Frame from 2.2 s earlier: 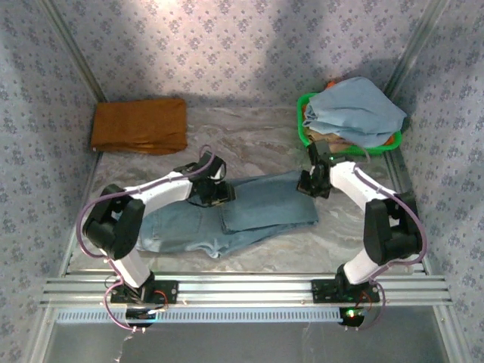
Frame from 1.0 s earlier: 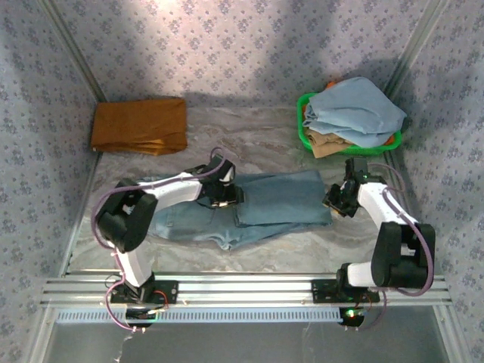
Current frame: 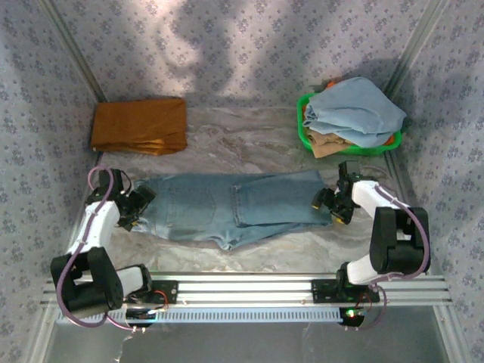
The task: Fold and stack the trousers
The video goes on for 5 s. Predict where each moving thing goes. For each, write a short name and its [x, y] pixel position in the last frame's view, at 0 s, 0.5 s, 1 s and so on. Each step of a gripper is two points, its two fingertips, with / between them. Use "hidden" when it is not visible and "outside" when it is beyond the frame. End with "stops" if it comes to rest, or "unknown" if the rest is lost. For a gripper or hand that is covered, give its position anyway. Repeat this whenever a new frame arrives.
blue denim jeans: [229, 207] [229, 207] [238, 204] [247, 203] [230, 202] [221, 203] [214, 205] [212, 205] stops
robot's left gripper: [136, 220]/[151, 199] [138, 221]/[152, 201] [145, 219]/[159, 201] [165, 218]/[182, 202] [147, 217]/[161, 201] [159, 213]/[164, 208] [161, 212]/[165, 208] [155, 217]/[165, 206] [138, 222]/[147, 208] [174, 180]/[177, 178] [170, 224]/[171, 224]
robot's right gripper: [316, 206]/[335, 217] [321, 209]/[323, 210] [329, 203]/[330, 203] [339, 184]/[340, 184] [273, 164]/[274, 164] [205, 166]/[206, 166] [177, 183]/[178, 183] [169, 191]/[170, 191] [168, 179]/[179, 181] [228, 195]/[228, 196] [239, 223]/[240, 223]

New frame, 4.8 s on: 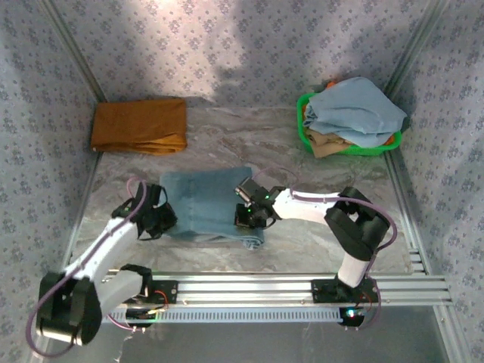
blue denim jeans: [209, 205] [209, 205] [210, 205] [216, 206] [222, 207] stops
folded brown trousers: [140, 126] [140, 126] [140, 126] [140, 126] [140, 126] [140, 126] [143, 128] [161, 132] [187, 138] stops
robot's left gripper: [172, 222]/[172, 222] [166, 219]/[167, 218] [167, 195]/[168, 195] [168, 212]/[168, 211] [173, 209]/[178, 206] [166, 150]/[178, 143] [176, 145]/[181, 143] [208, 150]/[209, 149] [220, 155]/[241, 149] [172, 177]/[196, 168] [161, 214]/[181, 204]
robot's right gripper: [240, 224]/[241, 224] [249, 214]/[249, 214] [244, 174]/[245, 175] [244, 178]/[245, 178] [261, 175]/[262, 175] [254, 157]/[269, 160] [258, 163]/[276, 167] [263, 161]/[280, 166] [267, 164]/[285, 169] [261, 194]/[281, 196] [260, 211]/[278, 212]

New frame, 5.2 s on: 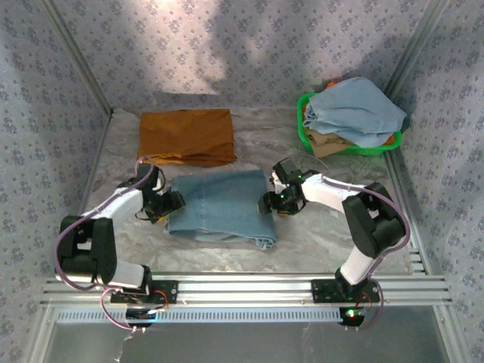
blue denim jeans: [221, 207] [221, 207] [221, 207] [222, 206] [221, 201] [221, 195] [208, 167] [192, 137] [188, 131] stops
robot's left gripper: [165, 216]/[181, 206] [174, 210]/[176, 208] [158, 220]/[176, 209] [176, 211]/[183, 206] [178, 211]/[178, 210] [176, 197]/[177, 197] [158, 164]/[159, 163] [141, 132]/[142, 131] [143, 133]/[144, 132] [121, 134]/[135, 121] [196, 134]/[212, 127]
robot's right gripper: [261, 211]/[277, 212] [262, 212]/[264, 212] [264, 209]/[264, 209] [265, 211]/[266, 211] [267, 206]/[268, 206] [268, 199]/[269, 199] [253, 163]/[254, 163] [232, 126]/[232, 126] [229, 131]/[230, 131] [235, 123]/[249, 128] [261, 139]/[276, 144]

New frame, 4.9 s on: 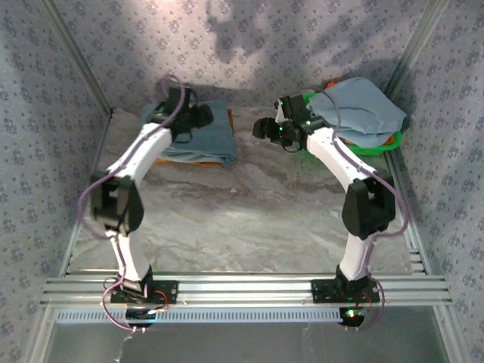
blue denim jeans: [188, 132] [181, 133] [165, 132] [155, 129] [155, 126] [155, 122] [139, 119] stops
folded brown trousers: [187, 138] [183, 138] [168, 137] [158, 135] [157, 131] [156, 127] [141, 125] stops
robot's left gripper: [189, 123]/[206, 116] [188, 147]/[199, 138] [155, 142]/[164, 132] [165, 153]/[178, 141] [183, 167]/[194, 161] [190, 150]/[199, 142] [171, 147]/[179, 139] [162, 145]/[179, 130] [116, 147]/[145, 132] [123, 186]/[151, 180] [130, 186]/[155, 180]
robot's right gripper: [256, 131]/[271, 136] [276, 147]/[291, 152] [276, 146]/[291, 152] [278, 147]/[293, 152] [279, 150]/[294, 155] [279, 150]/[294, 155] [283, 150]/[298, 156] [287, 148]/[306, 154] [288, 140]/[316, 144] [291, 166]/[319, 157] [319, 177]/[346, 175]

